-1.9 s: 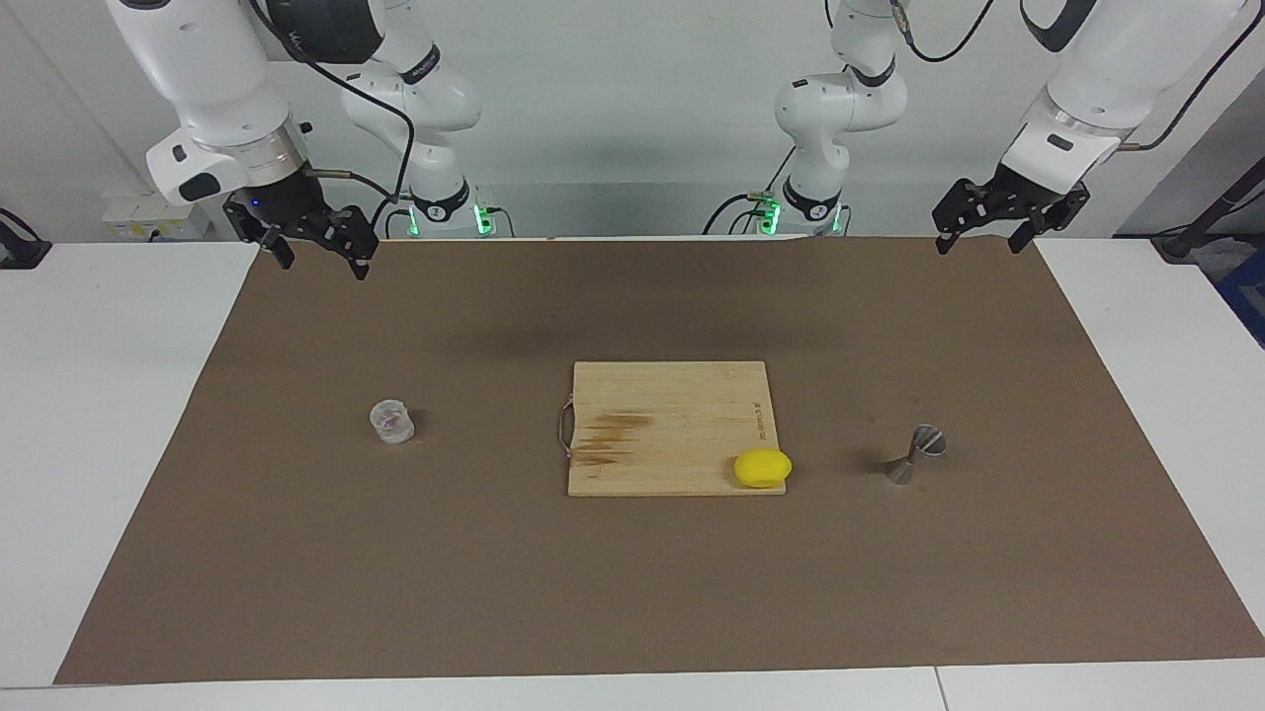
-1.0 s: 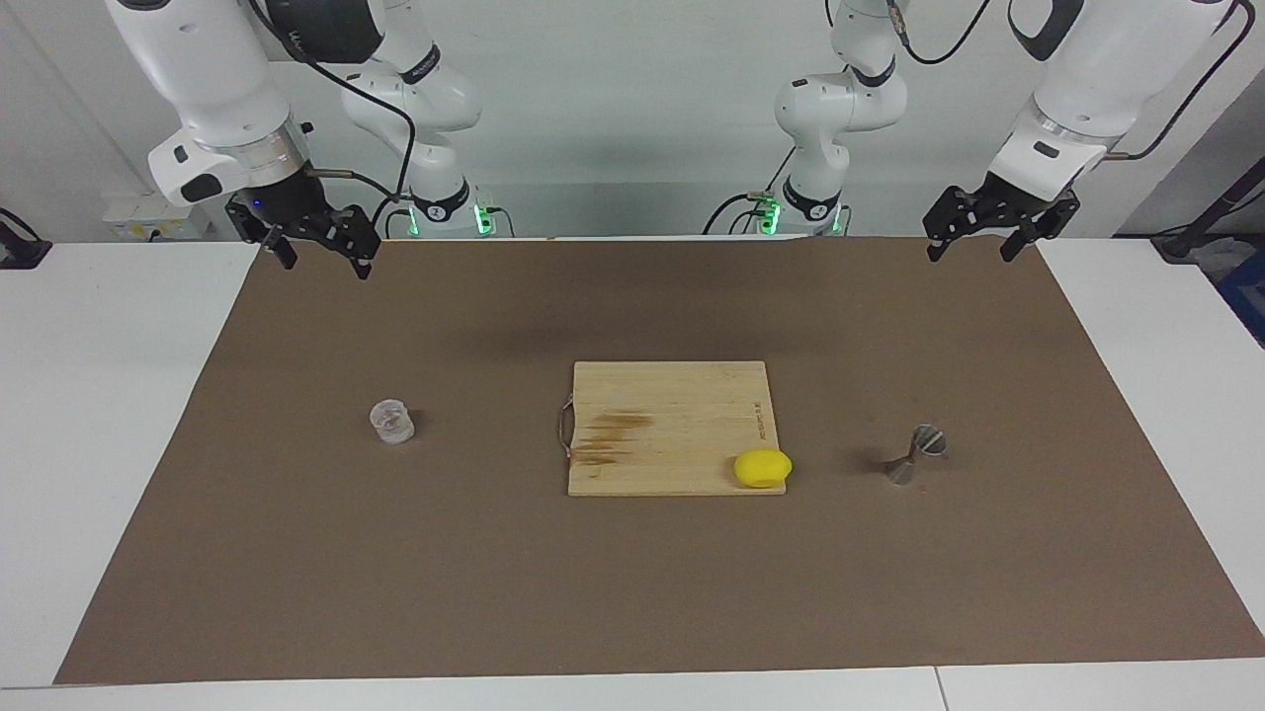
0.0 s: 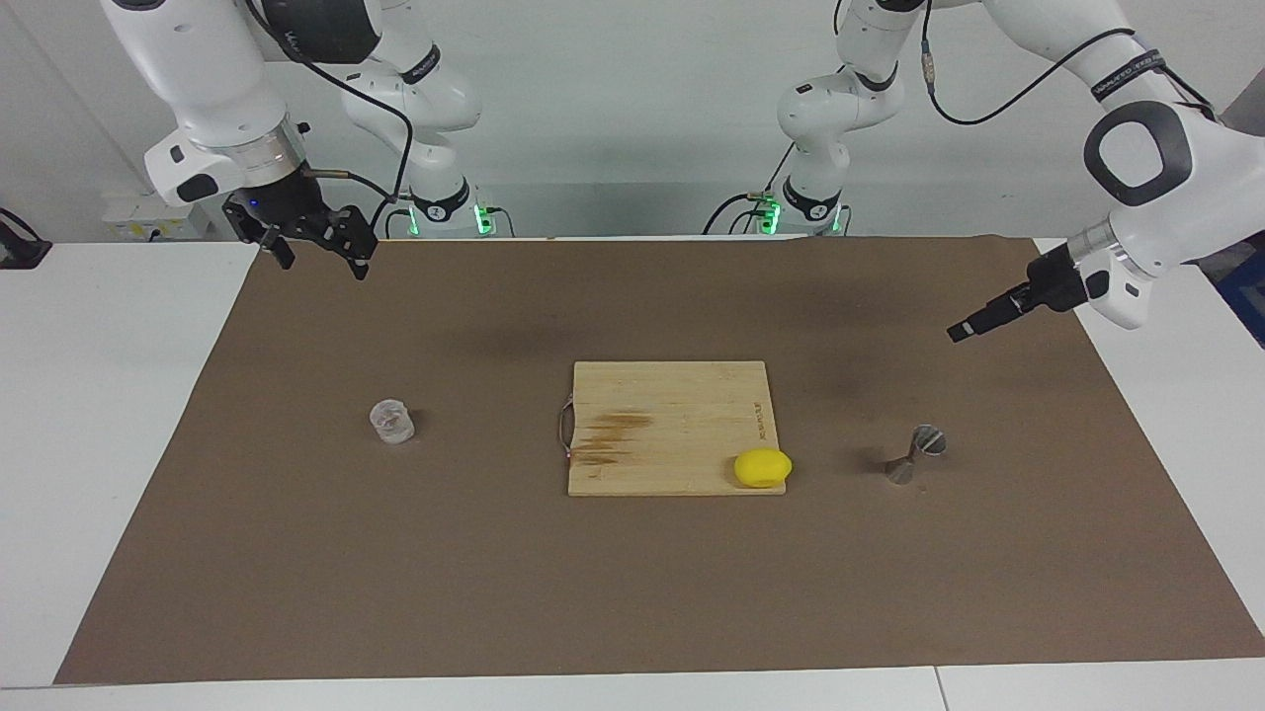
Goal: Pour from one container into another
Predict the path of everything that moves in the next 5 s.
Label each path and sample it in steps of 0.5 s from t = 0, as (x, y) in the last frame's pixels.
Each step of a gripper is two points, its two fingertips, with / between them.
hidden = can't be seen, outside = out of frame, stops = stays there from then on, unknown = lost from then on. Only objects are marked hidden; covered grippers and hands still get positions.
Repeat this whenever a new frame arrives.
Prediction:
robot's left gripper: (954, 334)/(981, 318) (962, 389)/(944, 345) (982, 441)/(943, 393) (973, 455)/(929, 409) (956, 459)/(913, 413) (954, 462)/(910, 416) (957, 466)/(912, 420) (958, 468)/(913, 424) (956, 470)/(916, 431) (949, 468)/(916, 437) (942, 466)/(917, 442)
robot's right gripper: (292, 263)/(361, 273) (292, 263)/(361, 273) (292, 263)/(361, 273) (292, 263)/(361, 273) (292, 263)/(361, 273) (293, 263)/(361, 273) (296, 266)/(360, 278) (313, 282)/(364, 306) (298, 318)/(332, 352) (329, 362)/(345, 397) (332, 386)/(335, 437)

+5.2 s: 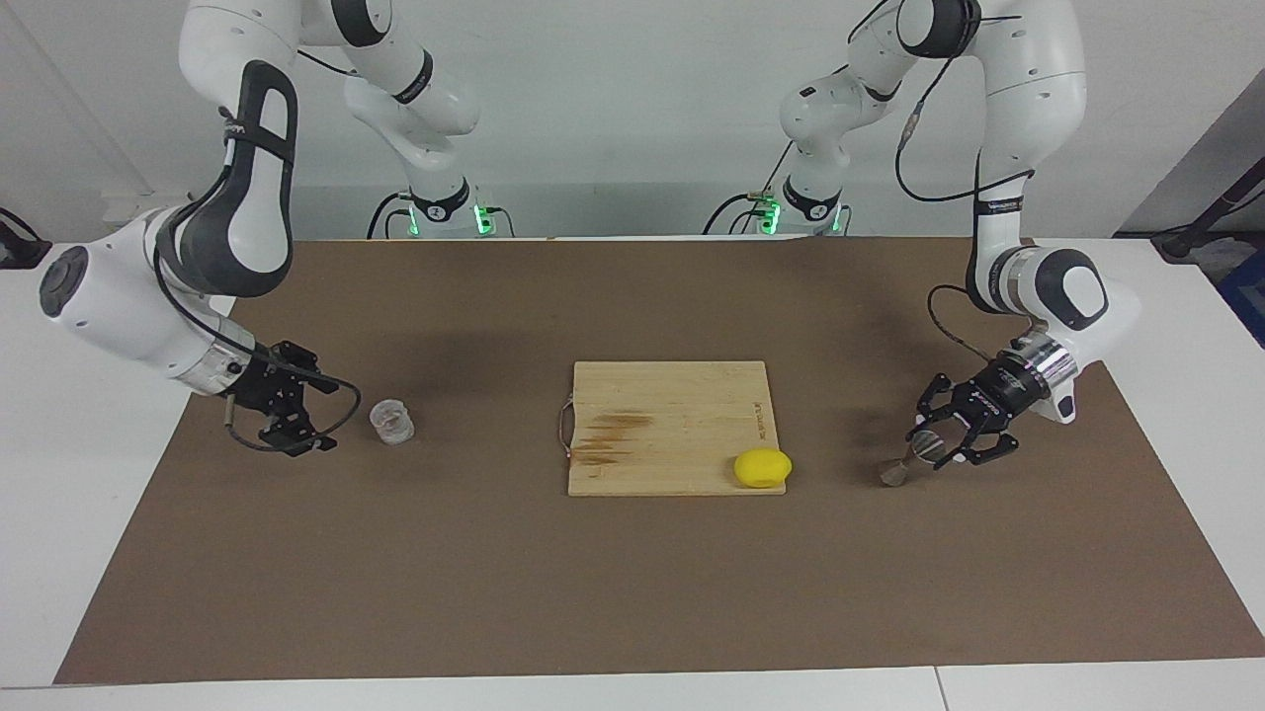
metal jigger: (911, 458) (831, 441) (721, 416) (627, 415) (607, 424) stops
robot's left gripper: (927, 466)/(902, 441) (804, 434)/(787, 406) (683, 413)/(671, 386) (620, 420)/(609, 395) (595, 428)/(586, 404) (598, 434)/(589, 409) (602, 438)/(592, 414) (619, 450)/(602, 413) (628, 453)/(608, 407) (648, 417)/(632, 371) (748, 443)/(737, 403)
robot's right gripper: (339, 395)/(335, 447) (357, 401)/(349, 452) (368, 400)/(360, 449) (384, 405)/(374, 452) (400, 403)/(391, 449) (401, 402)/(392, 448) (399, 406)/(391, 446) stops

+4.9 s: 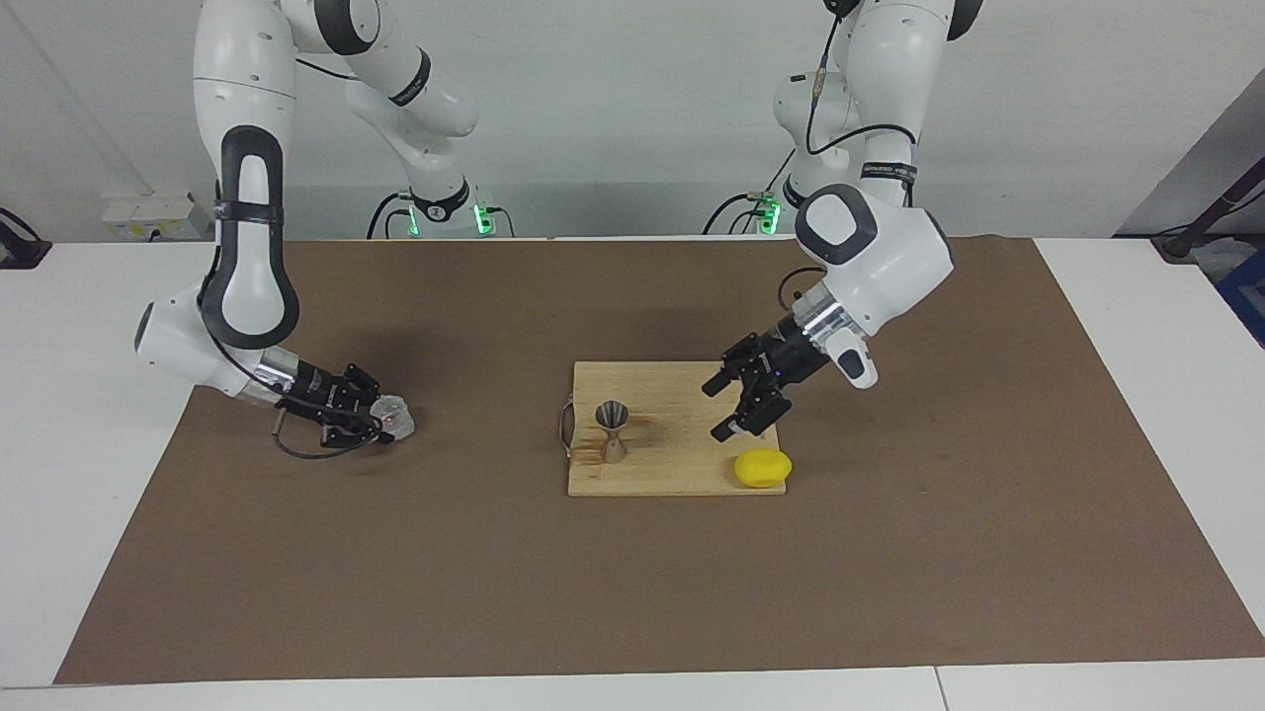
small clear glass: (391, 417) (398, 415) (429, 420) (468, 424) (528, 427) (564, 420) (581, 417) stops
robot's left gripper: (719, 436)/(708, 395) (869, 458)/(865, 422) (918, 452)/(931, 419) (935, 418)/(979, 395) (927, 347)/(995, 345) (933, 286)/(1002, 285) (937, 285)/(1003, 283) (958, 272)/(1021, 269) (951, 269)/(1014, 267) stops
robot's right gripper: (398, 414)/(393, 439) (403, 411)/(396, 437) (432, 415)/(423, 443) (481, 421)/(471, 449) (527, 424)/(517, 452) (557, 417)/(550, 444) (568, 415)/(563, 441) (565, 414)/(563, 439) (564, 407)/(566, 432) stops

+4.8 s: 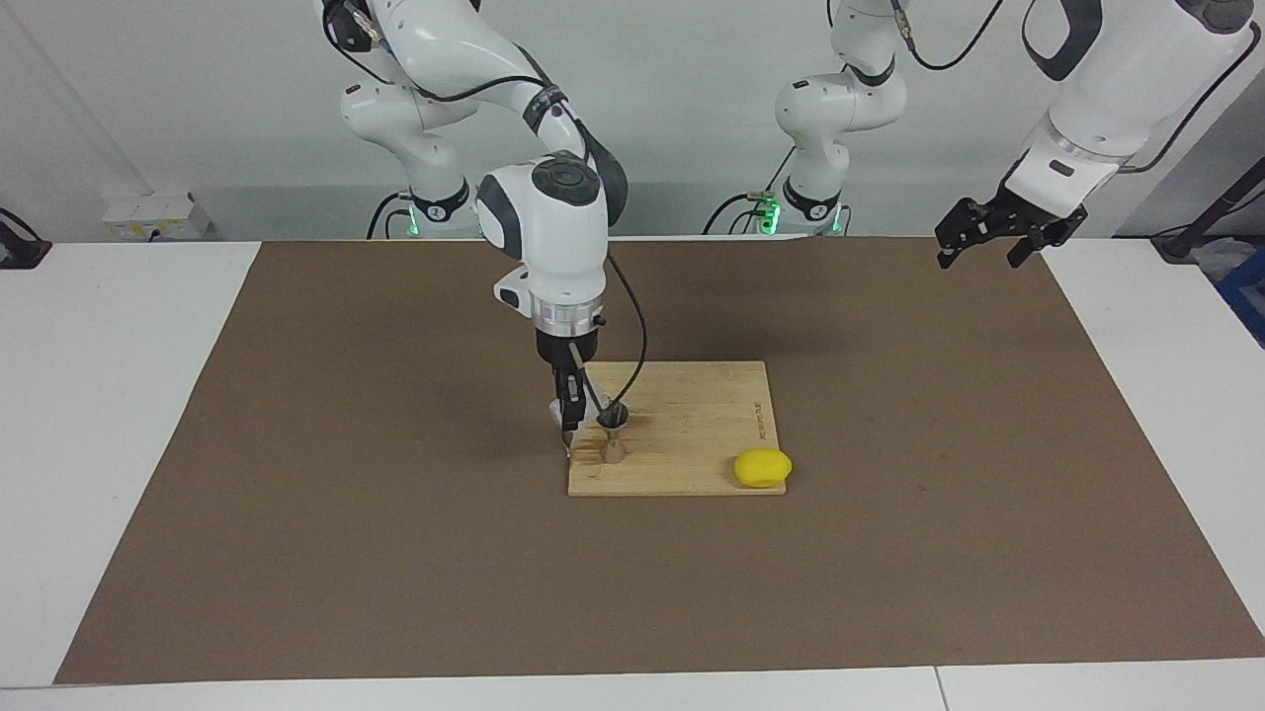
small clear glass: (577, 409) (577, 407) (581, 405) (587, 401) (563, 410) (518, 422) (476, 422) (443, 424) (426, 427) (402, 417) (386, 413)
robot's right gripper: (565, 402)/(569, 427) (565, 402)/(570, 426) (571, 401)/(574, 425) (572, 400)/(572, 426) (554, 408)/(549, 436) (508, 422)/(503, 451) (462, 418)/(458, 445) (438, 424)/(435, 449) (424, 422)/(421, 447) (406, 414)/(403, 437) (384, 408)/(379, 432)

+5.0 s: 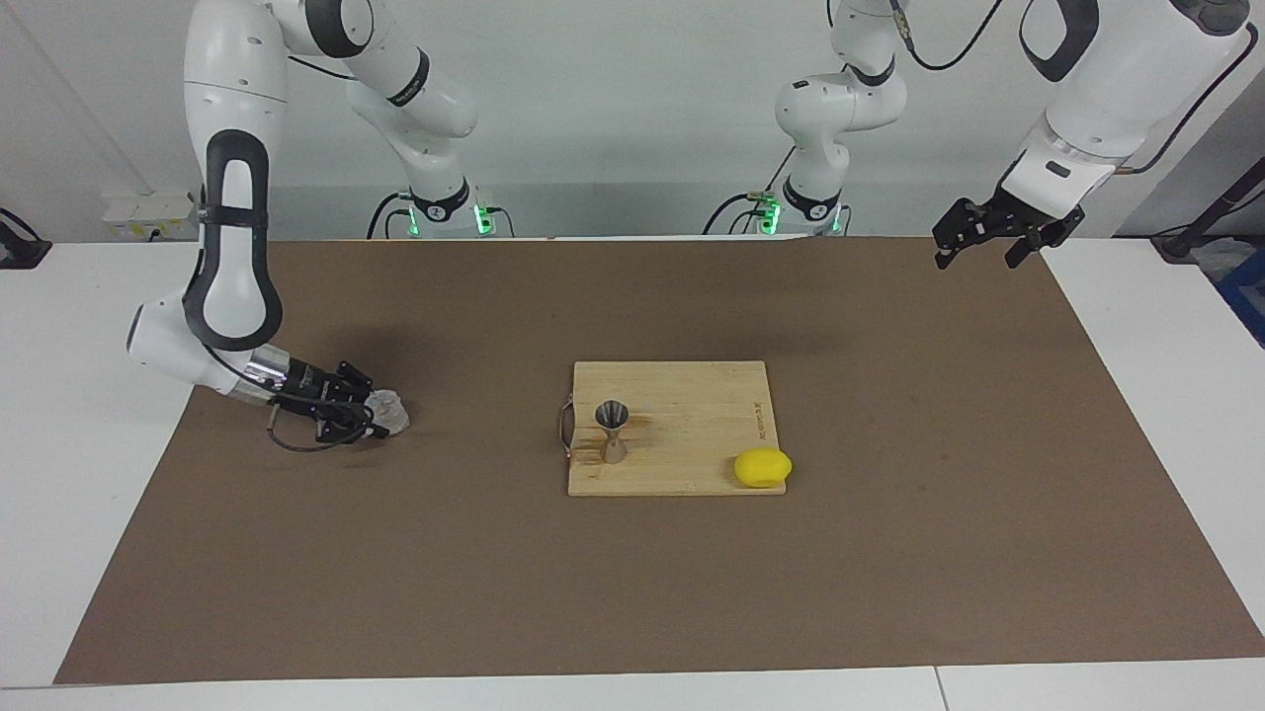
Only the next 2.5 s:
robot's right gripper: (383, 408)/(378, 431) (366, 393)/(360, 430) (331, 360)/(339, 397) (358, 360)/(399, 382) (335, 342)/(392, 355) (303, 300)/(368, 313)

